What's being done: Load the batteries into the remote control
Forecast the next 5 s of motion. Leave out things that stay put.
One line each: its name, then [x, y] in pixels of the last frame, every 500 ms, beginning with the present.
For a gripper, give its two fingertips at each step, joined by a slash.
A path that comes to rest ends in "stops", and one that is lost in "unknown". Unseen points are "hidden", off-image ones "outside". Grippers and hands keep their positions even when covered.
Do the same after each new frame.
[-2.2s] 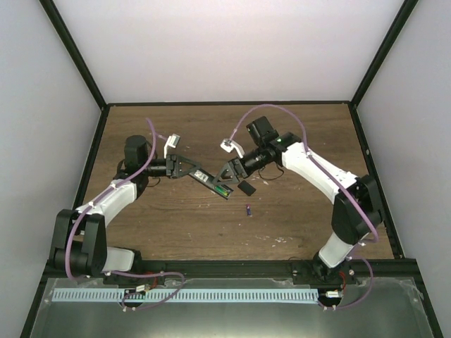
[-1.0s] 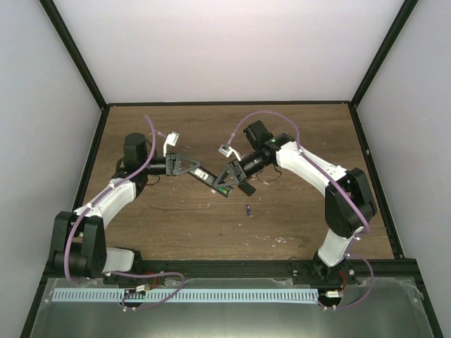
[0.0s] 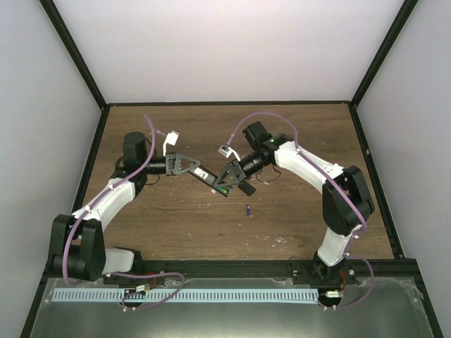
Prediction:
black remote control: [209, 179] [209, 177] [208, 176] [202, 175] [194, 175] [193, 175] [192, 175] [194, 178] [201, 184] [209, 195] [210, 194]
green battery: [222, 189] [222, 188] [221, 187] [216, 184] [208, 181] [206, 180] [206, 181] [208, 184] [214, 194] [220, 205] [221, 205]
purple and blue battery: [249, 210] [249, 210] [249, 210] [249, 210] [249, 210] [249, 210] hidden hidden [233, 191] [228, 198] [227, 202]
robot's left gripper: [200, 163]/[200, 163] [200, 161]/[201, 161] [201, 161]/[201, 161] [187, 158]/[188, 157] [183, 166]/[184, 165] [181, 166]/[182, 165] [181, 166]/[182, 165] [183, 168]/[183, 167] [194, 172]/[195, 171] [203, 179]/[203, 179] [204, 179]/[204, 178]
robot's right gripper: [215, 185]/[218, 186] [216, 188]/[218, 188] [217, 189]/[220, 188] [234, 191]/[244, 183] [243, 204]/[256, 199] [245, 208]/[255, 205] [246, 212]/[252, 210] [251, 211]/[252, 211] [236, 194]/[237, 193] [231, 204]/[232, 203] [230, 207]/[231, 206]

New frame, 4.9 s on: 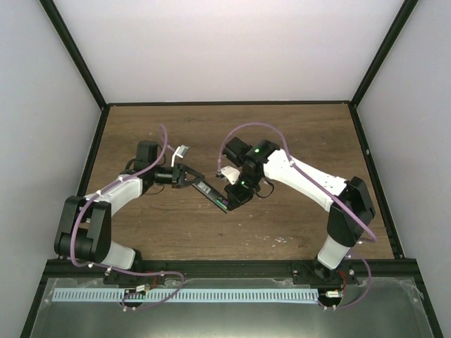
black remote control: [210, 194] [210, 196] [210, 195] [211, 193] [211, 193] [211, 193] [211, 193] [213, 190] [213, 181] [212, 168] [210, 163]
green battery: [221, 204] [221, 207] [221, 206] [222, 204] [222, 204] [222, 204] [222, 204] [224, 200] [226, 190] [227, 175] [225, 168]
purple and blue battery: [228, 202] [225, 203] [225, 203] [225, 201] [225, 201] [224, 201] [225, 201] [227, 197] [229, 187] [228, 172] [227, 165]
robot's left gripper: [204, 179]/[204, 178] [204, 181]/[205, 180] [205, 180]/[205, 179] [205, 178]/[205, 178] [205, 179]/[205, 178] [205, 179]/[205, 178] [205, 179]/[205, 179] [206, 177]/[206, 177] [205, 169]/[205, 168] [200, 158]/[200, 157] [196, 154]/[196, 152]
robot's right gripper: [231, 207]/[231, 207] [229, 205]/[230, 204] [229, 206]/[230, 206] [229, 206]/[230, 206] [229, 205]/[230, 204] [228, 204]/[229, 202] [227, 202]/[230, 200] [217, 190]/[228, 183] [231, 159]/[245, 156] [244, 155]/[256, 156] [248, 158]/[259, 159]

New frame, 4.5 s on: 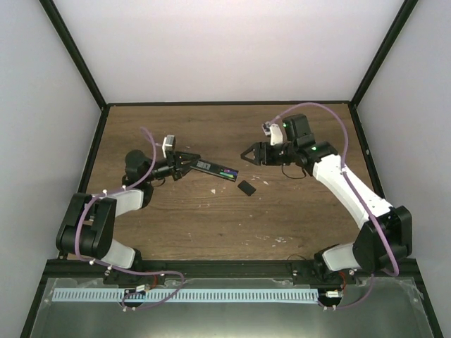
black remote control: [212, 168] [210, 164] [209, 161] [209, 160] [208, 160] [207, 159] [205, 156] [201, 152] stops
green battery: [227, 175] [225, 168] [224, 165] [224, 164] [224, 163] [223, 162] [221, 158] [217, 155] stops
purple and blue battery: [228, 172] [227, 165] [226, 161] [225, 160] [225, 160] [224, 158] [221, 155] [218, 151] stops
robot's left gripper: [201, 159]/[200, 157] [196, 154]/[196, 152] [196, 154]/[195, 152] [195, 152]/[195, 151] [195, 152]/[195, 151] [195, 151]/[195, 150] [190, 148]/[190, 146] [187, 145]/[186, 144] stops
robot's right gripper: [244, 156]/[256, 156] [248, 158]/[259, 159] [240, 157]/[251, 157] [238, 161]/[249, 161] [236, 160]/[247, 160] [237, 162]/[248, 161] [240, 161]/[253, 160] [232, 150]/[241, 152] [229, 148]/[235, 153] [226, 147]/[230, 152] [224, 148]/[226, 151]

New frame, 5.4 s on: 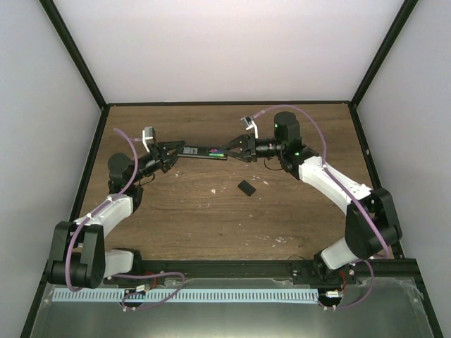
black remote control: [200, 152] [200, 153] [200, 153] [199, 154] [199, 154] [199, 154] [199, 152] [200, 152] [200, 153] [198, 158] [198, 175]
green battery: [216, 155] [216, 155] [216, 156] [216, 157] [216, 157] [216, 157] [216, 157] [217, 157] [216, 158] [213, 163] [213, 181]
purple and blue battery: [217, 151] [217, 152] [217, 152] [216, 153] [216, 154] [216, 154] [217, 153] [217, 153] [217, 155] [214, 160] [214, 178]
robot's left gripper: [186, 144]/[185, 143] [186, 145]/[185, 143] [186, 145]/[186, 144] [185, 145]/[185, 144] [185, 145]/[185, 144] [185, 145]/[185, 144] [186, 144]/[186, 143] [187, 143]/[187, 142] [189, 143]/[189, 142] [183, 145]/[183, 145] [188, 166]/[188, 165]
robot's right gripper: [221, 150]/[223, 152] [221, 150]/[222, 152] [220, 152]/[221, 153] [218, 153]/[219, 154] [217, 156]/[217, 156] [217, 155]/[218, 156] [215, 155]/[217, 156] [216, 154]/[217, 155] [217, 153]/[220, 155] [241, 145]/[250, 145] [252, 172]/[263, 167]

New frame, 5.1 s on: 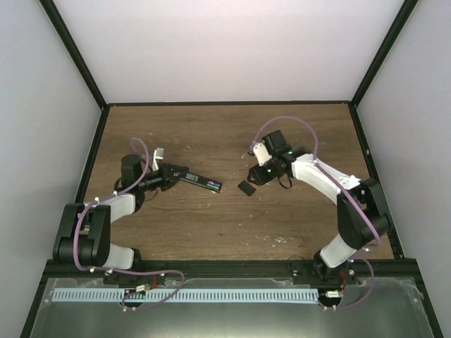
black remote control: [199, 180] [199, 189] [199, 191] [199, 193] [200, 194] stops
green battery: [213, 187] [212, 195] [212, 197] [213, 200] [213, 201] [213, 201] [214, 202] [214, 204] hidden hidden hidden
purple and blue battery: [214, 184] [214, 192] [214, 194] [214, 197] [214, 199] [214, 199] [215, 199] [215, 201] hidden hidden hidden
black battery cover: [247, 188] [247, 188] [246, 187] [246, 186] [246, 186] [247, 187] [239, 190] [222, 196] [217, 200] [215, 202] [214, 202]
robot's left gripper: [188, 170]/[189, 169] [188, 180]/[188, 179] [188, 181]/[188, 180] [189, 184]/[190, 183] stops
robot's right gripper: [250, 179]/[260, 173] [250, 191]/[260, 184] [250, 196]/[259, 188] [250, 193]/[257, 187] [248, 193]/[257, 184] [248, 191]/[254, 185] [238, 195]/[243, 189] [225, 204]/[229, 198] [220, 204]/[223, 197] [218, 207]/[222, 201] [217, 207]/[220, 201]

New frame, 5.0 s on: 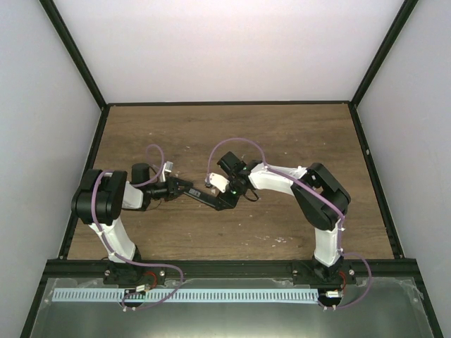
robot's right gripper: [217, 207]/[220, 201] [217, 208]/[221, 200] [216, 208]/[221, 198] [212, 200]/[215, 191] [213, 201]/[217, 194] [214, 200]/[216, 196] [213, 200]/[214, 197] [212, 199]/[213, 197] [210, 198]/[211, 196] [213, 189]/[216, 184] [223, 199]/[228, 194]

